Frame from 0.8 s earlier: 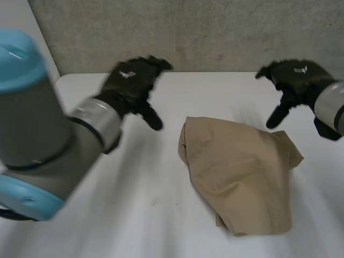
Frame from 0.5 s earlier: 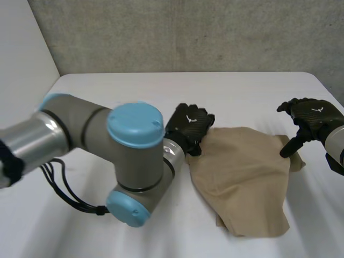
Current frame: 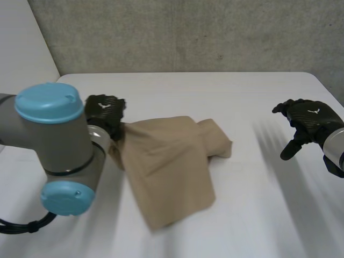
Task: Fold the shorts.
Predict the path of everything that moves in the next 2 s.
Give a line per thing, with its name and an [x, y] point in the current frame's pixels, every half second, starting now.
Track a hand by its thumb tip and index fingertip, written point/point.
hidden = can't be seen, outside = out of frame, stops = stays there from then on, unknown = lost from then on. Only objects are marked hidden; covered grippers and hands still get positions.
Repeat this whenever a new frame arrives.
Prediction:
khaki shorts: [168, 164] [127, 149] [179, 172] [211, 185] [211, 185]
left black-gloved robot hand: [119, 136]/[123, 110] [96, 102]/[97, 78] [134, 134]/[146, 85] [160, 157]/[174, 103] [167, 169]/[171, 135]
right black-gloved robot hand: [284, 157]/[274, 111] [251, 170]/[233, 125] [268, 138]/[250, 90] [266, 126]/[248, 84] [236, 146]/[217, 119]

